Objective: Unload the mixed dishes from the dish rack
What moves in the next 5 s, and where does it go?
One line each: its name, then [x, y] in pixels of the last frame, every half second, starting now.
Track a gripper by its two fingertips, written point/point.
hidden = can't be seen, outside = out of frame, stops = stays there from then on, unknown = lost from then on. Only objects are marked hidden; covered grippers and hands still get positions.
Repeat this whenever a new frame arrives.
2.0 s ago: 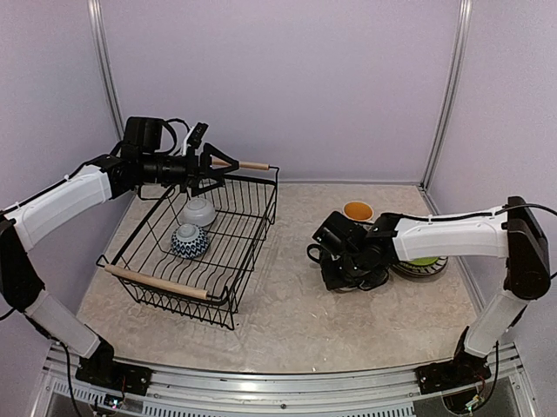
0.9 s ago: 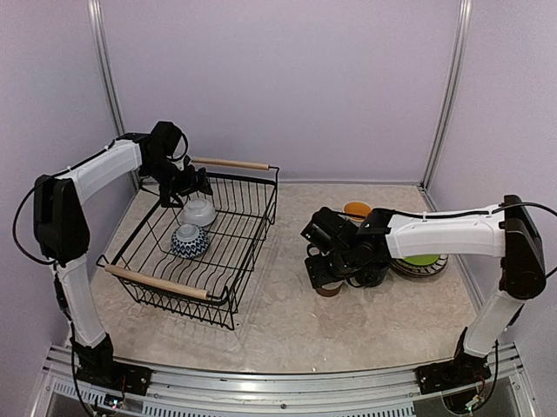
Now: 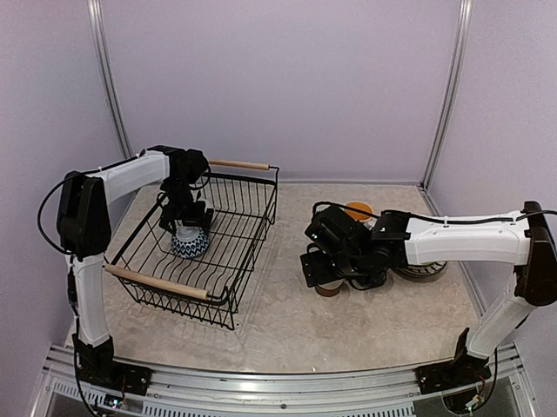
blue patterned bowl with red interior: [190, 242] [204, 240] [205, 239] [206, 239] [206, 239] [206, 238] [206, 228] [205, 214] [208, 197] [218, 190] [228, 188]
robot's left gripper: [176, 234]/[208, 236] [198, 236]/[226, 237] [183, 221]/[212, 220] [190, 227]/[214, 226] [192, 231]/[214, 232] [196, 228]/[210, 229] [194, 224]/[208, 224] [190, 205]/[204, 202] [188, 187]/[201, 183] [199, 181]/[209, 174] [210, 184]/[218, 176]
robot's right gripper: [304, 271]/[336, 263] [301, 270]/[333, 262] [299, 270]/[331, 262] [301, 254]/[337, 247] [302, 251]/[339, 244] [290, 240]/[329, 232] [266, 218]/[302, 215] [237, 191]/[267, 195] [224, 190]/[246, 199] [214, 178]/[221, 188] [230, 186]/[231, 188]

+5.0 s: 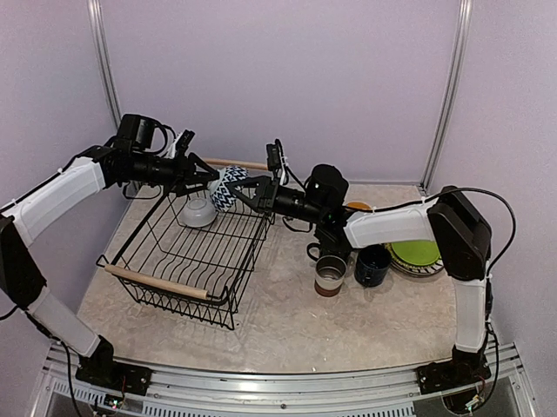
blue patterned bowl with red interior: [228, 189] [244, 189] [262, 188] [344, 232] [385, 273] [407, 304] [399, 295] stops
robot's left gripper: [210, 184]/[218, 176] [228, 185]/[234, 179] [214, 183]/[229, 169] [220, 184]/[235, 172] [219, 186]/[235, 175] [217, 186]/[234, 175] [216, 185]/[234, 174] [206, 183]/[229, 175] [189, 199]/[216, 191] [195, 199]/[217, 196] [197, 204]/[218, 204]
robot's right gripper: [230, 186]/[231, 188] [243, 186]/[243, 186] [259, 186]/[259, 186] [333, 229]/[333, 229] [393, 289]/[394, 289] [387, 300]/[387, 300] [373, 298]/[386, 298] [370, 272]/[393, 274] [368, 260]/[392, 264] [368, 253]/[391, 257] [370, 252]/[393, 257]

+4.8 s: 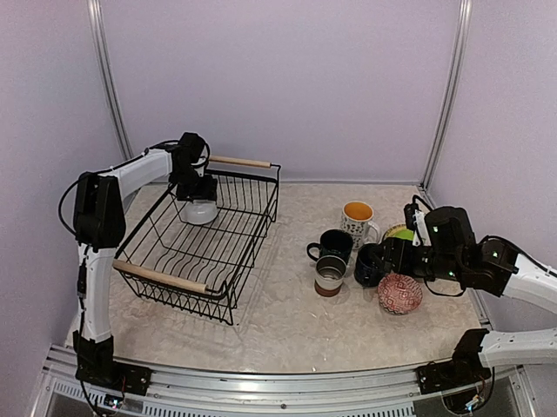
white bowl: [200, 210] [199, 225] [191, 234] [185, 236] [189, 236] [192, 238] [189, 238] [189, 237] [195, 237] [189, 235] [189, 235]
robot's left gripper: [194, 200]/[216, 200] [204, 211]/[224, 211] [208, 235]/[231, 232] [187, 220]/[217, 211] [189, 225]/[218, 219] [224, 241]/[252, 233] [209, 217]/[238, 205] [188, 229]/[217, 220] [207, 230]/[235, 222] [224, 245]/[253, 238] [194, 228]/[224, 218]
robot's right gripper: [371, 252]/[394, 257] [369, 251]/[392, 256] [369, 251]/[392, 257] [365, 253]/[388, 258] [364, 252]/[387, 257] [364, 251]/[387, 256] [360, 251]/[383, 257] [357, 250]/[380, 256] stops

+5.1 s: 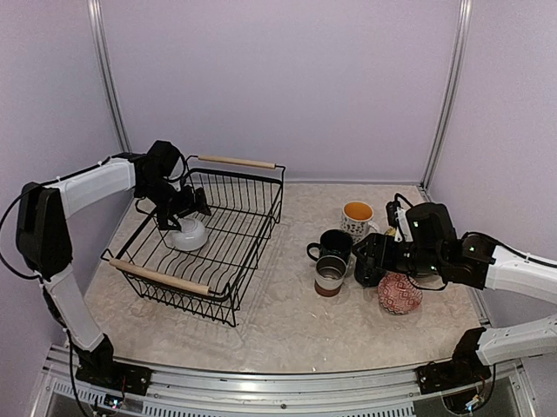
white bowl: [189, 235] [189, 235] [193, 230] [199, 240] [218, 255] [236, 258] [237, 252] [238, 251] [238, 250] [241, 248] [246, 242]
robot's left gripper: [182, 229]/[211, 215] [177, 237]/[198, 212] [178, 234]/[196, 209] [176, 238]/[193, 223] [195, 250]/[213, 240] [202, 245]/[230, 232] [221, 233]/[248, 224] [213, 255]/[241, 244] [217, 258]/[242, 240] [226, 258]/[247, 238] [232, 247]/[244, 233]

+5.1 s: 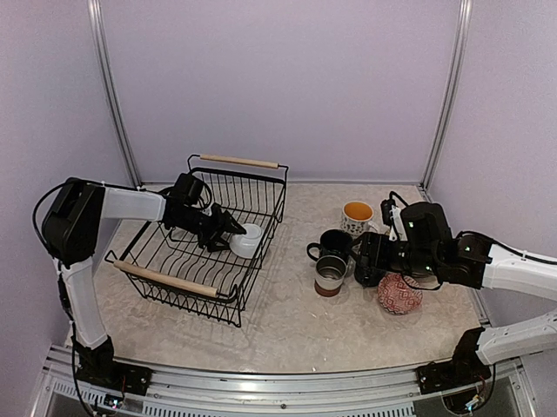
white bowl: [247, 241] [239, 222] [250, 196] [280, 183] [298, 182] [305, 185] [310, 186] [327, 190] [370, 227] [406, 282] [402, 288]
robot's left gripper: [232, 246]/[244, 233] [223, 235]/[236, 223] [218, 183]/[238, 188] [257, 173]/[275, 195] [282, 171]/[296, 195] [289, 173]/[301, 197] [290, 179]/[301, 202] [266, 185]/[287, 230] [194, 142]/[217, 155] [189, 156]/[209, 163] [185, 153]/[204, 160]
robot's right gripper: [347, 248]/[370, 253] [347, 244]/[372, 249] [334, 233]/[363, 237] [326, 193]/[344, 213] [311, 166]/[317, 203] [303, 163]/[304, 198] [305, 173]/[305, 199] [325, 170]/[329, 192] [376, 226]/[393, 234] [399, 289]/[419, 293] [394, 281]/[419, 288]

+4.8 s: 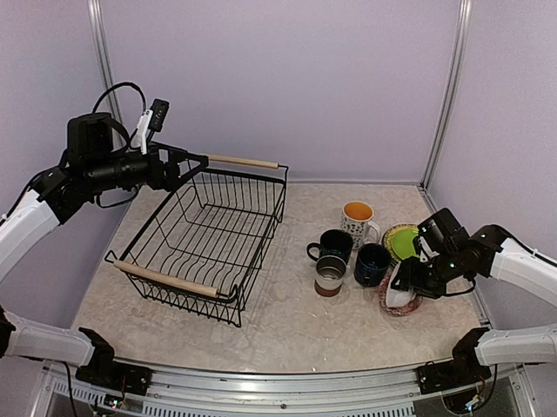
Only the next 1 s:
robot's left gripper: [187, 154]/[206, 161] [185, 153]/[204, 160] [170, 140]/[194, 139]
robot's right gripper: [393, 285]/[412, 290] [401, 271]/[434, 282] [420, 203]/[451, 215]

